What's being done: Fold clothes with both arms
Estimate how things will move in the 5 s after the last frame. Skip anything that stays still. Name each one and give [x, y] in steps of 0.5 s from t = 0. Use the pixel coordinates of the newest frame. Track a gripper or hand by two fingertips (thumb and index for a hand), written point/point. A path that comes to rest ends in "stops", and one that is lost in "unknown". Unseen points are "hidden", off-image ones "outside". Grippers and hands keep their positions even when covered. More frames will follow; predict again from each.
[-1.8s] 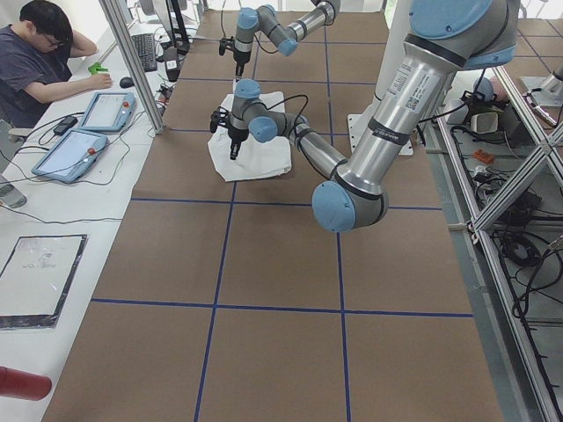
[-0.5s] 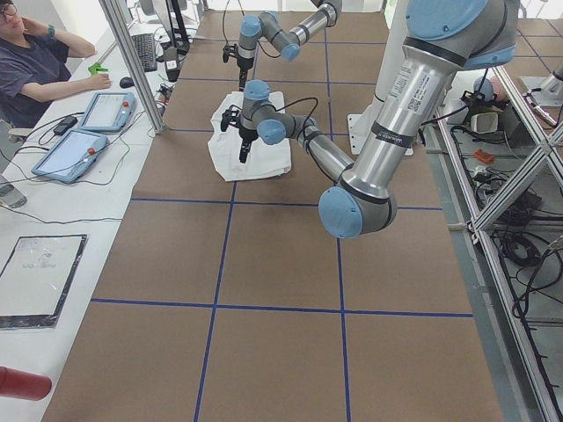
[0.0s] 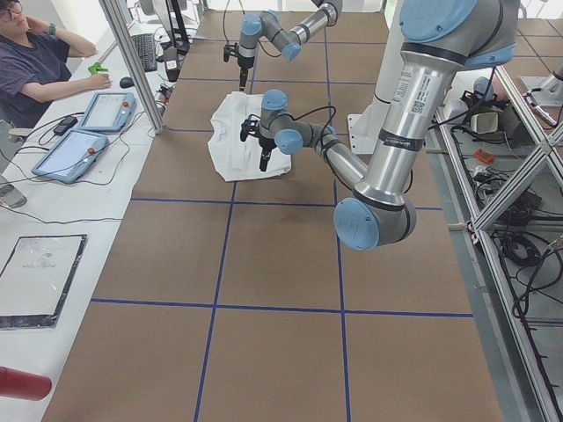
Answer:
white shirt: [250, 136] [250, 136] [250, 136] [247, 140] [241, 148] [233, 159] [227, 167] stops
hand on the left: [106, 75]/[112, 83] [106, 75]/[112, 83] [106, 75]/[112, 83] [106, 75]/[112, 83] [106, 75]/[112, 83] [106, 75]/[112, 83] [106, 75]/[112, 83] [106, 75]/[112, 83] [106, 75]/[112, 83] [103, 71]/[109, 78] [97, 65]/[104, 71]
robot's left gripper: [273, 172]/[277, 155] [285, 173]/[286, 162] [286, 168]/[286, 166] [279, 172]/[279, 172] [240, 199]/[241, 199] [194, 209]/[194, 208] [190, 205]/[195, 199] [194, 204]/[204, 187] stops
robot's right gripper: [242, 90]/[243, 78] [242, 90]/[243, 77] [242, 89]/[243, 77] [242, 90]/[243, 77] [242, 90]/[244, 78] [243, 91]/[244, 79] [246, 95]/[247, 83] [242, 116]/[245, 104] [236, 132]/[239, 120] [236, 136]/[238, 125] [236, 137]/[237, 127]

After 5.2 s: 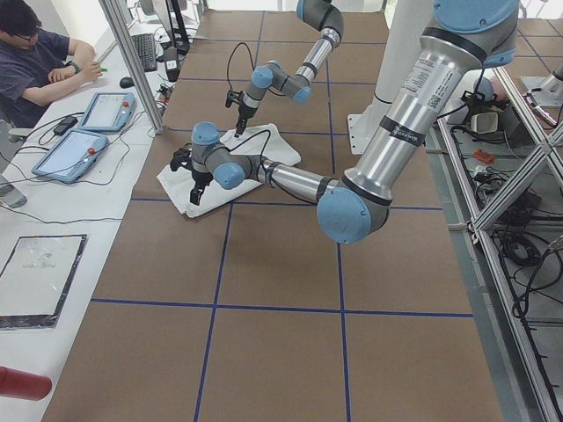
white shirt: [227, 167] [227, 167] [227, 166] [234, 159] [246, 146] [258, 132] [262, 127] stops
hand on the left: [95, 63]/[103, 69] [95, 63]/[103, 69] [95, 63]/[102, 69] [91, 60]/[98, 65] [85, 53]/[91, 60] [78, 47]/[84, 54] [56, 41]/[57, 46] [28, 39]/[22, 39] [24, 48]/[18, 51] [22, 52]/[15, 56] [21, 53]/[13, 57]
hand on the right: [53, 73]/[50, 80] [56, 74]/[53, 80] [59, 74]/[56, 81] [61, 75]/[59, 81] [63, 74]/[61, 82] [66, 74]/[63, 83] [64, 72]/[64, 81] [61, 69]/[64, 76] outside outside outside
robot's right gripper: [236, 137]/[237, 127] [236, 136]/[237, 128] [236, 132]/[236, 132] [245, 120]/[245, 119] [272, 102]/[272, 102] [284, 100]/[284, 99] [285, 102]/[285, 97] [269, 107]/[270, 94] [247, 119]/[249, 104] [242, 126]/[244, 111] [243, 126]/[244, 111]

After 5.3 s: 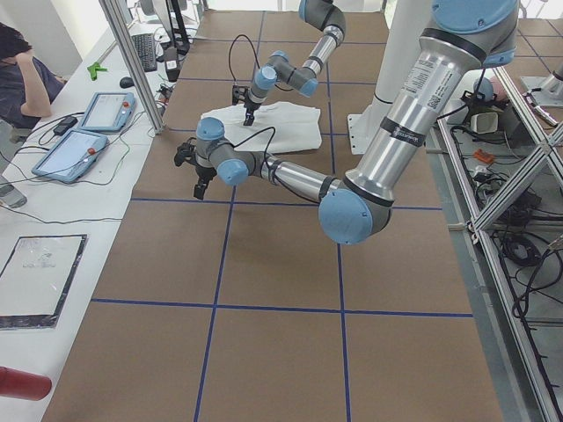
robot's right gripper: [245, 124]/[245, 108] [246, 114]/[244, 97] [246, 100]/[242, 84] [250, 101]/[247, 86] [271, 110]/[271, 94] [288, 112]/[287, 96] [285, 113]/[285, 96] [283, 113]/[283, 96] [284, 111]/[284, 95] [291, 99]/[290, 81] [296, 91]/[293, 74]

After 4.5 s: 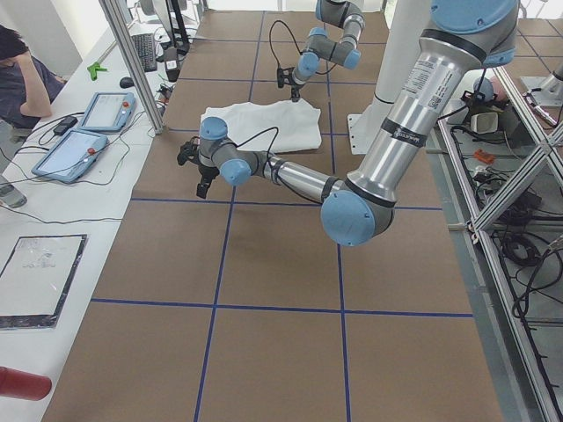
hand on the left: [19, 55]/[11, 59] [19, 55]/[11, 59] [19, 55]/[11, 59] [19, 55]/[11, 59] [19, 55]/[11, 59] [23, 54]/[19, 58] [33, 52]/[38, 55] [39, 50]/[49, 51] [26, 47]/[33, 44] [14, 43]/[16, 37] [5, 41]/[4, 33]
robot's left gripper: [203, 197]/[212, 179] [203, 197]/[212, 179] [220, 187]/[227, 168] [266, 167]/[269, 147] [296, 157]/[295, 139] [313, 155]/[311, 138] [313, 154]/[311, 142] [312, 150]/[312, 146] [312, 145]/[312, 145] stops
robot's right gripper: [291, 100]/[289, 82] [296, 92]/[293, 74] [294, 91]/[291, 75] [297, 88]/[294, 75] [297, 87]/[295, 76] [297, 88]/[295, 77] [297, 89]/[295, 78] [297, 89]/[295, 78] [296, 91]/[297, 81] [301, 102]/[307, 94] [306, 108]/[316, 102]

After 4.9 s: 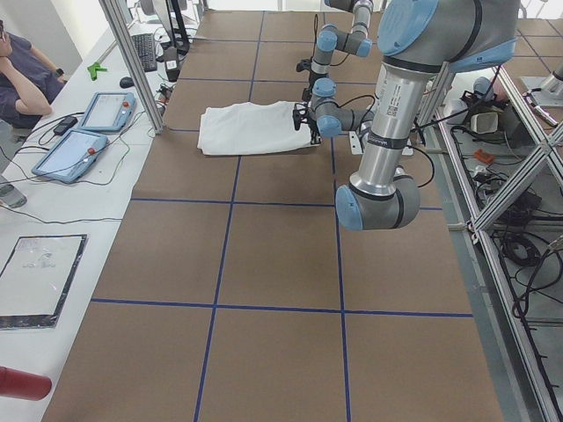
white shirt: [259, 127] [259, 127] [259, 127] [259, 127] [259, 127] [259, 127] [266, 126] [278, 124] [279, 126] [279, 128] [274, 129]
robot's left gripper: [312, 144]/[312, 143] [312, 144]/[312, 143] [312, 144]/[312, 143] [312, 143]/[312, 143] [312, 143]/[312, 143] [312, 143]/[312, 143] [313, 139]/[313, 138] [325, 121]/[325, 120] [327, 111]/[327, 110] [298, 116]/[298, 116] [271, 123]/[271, 123]
robot's right gripper: [305, 107]/[315, 101] [309, 111]/[320, 106] [310, 112]/[320, 107] [309, 113]/[319, 108] [309, 114]/[318, 109] [313, 113]/[314, 112] [313, 109]/[314, 108] [329, 90]/[331, 89] [333, 79]/[334, 78] [304, 80]/[305, 80] [276, 85]/[277, 85]

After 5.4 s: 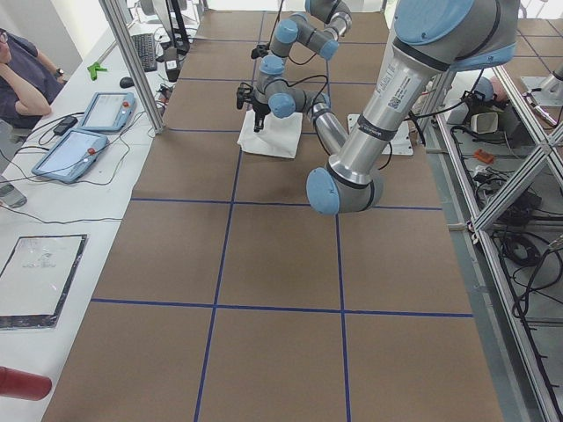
robot's left gripper: [252, 134]/[252, 134] [245, 141]/[245, 141] [245, 143]/[245, 136] [259, 147]/[261, 130] [251, 153]/[252, 138] [224, 157]/[224, 142] [221, 151]/[222, 136] [226, 148]/[228, 132] [227, 148]/[229, 132] [228, 148]/[230, 132] [239, 158]/[246, 141]
robot's right gripper: [260, 98]/[261, 97] [256, 104]/[257, 103] [252, 104]/[257, 99] [250, 100]/[259, 90] [251, 99]/[259, 89] [251, 99]/[260, 89] [254, 103]/[262, 93] [261, 110]/[267, 99] [264, 107]/[268, 94] [260, 94]/[262, 80] [266, 65]/[265, 52]

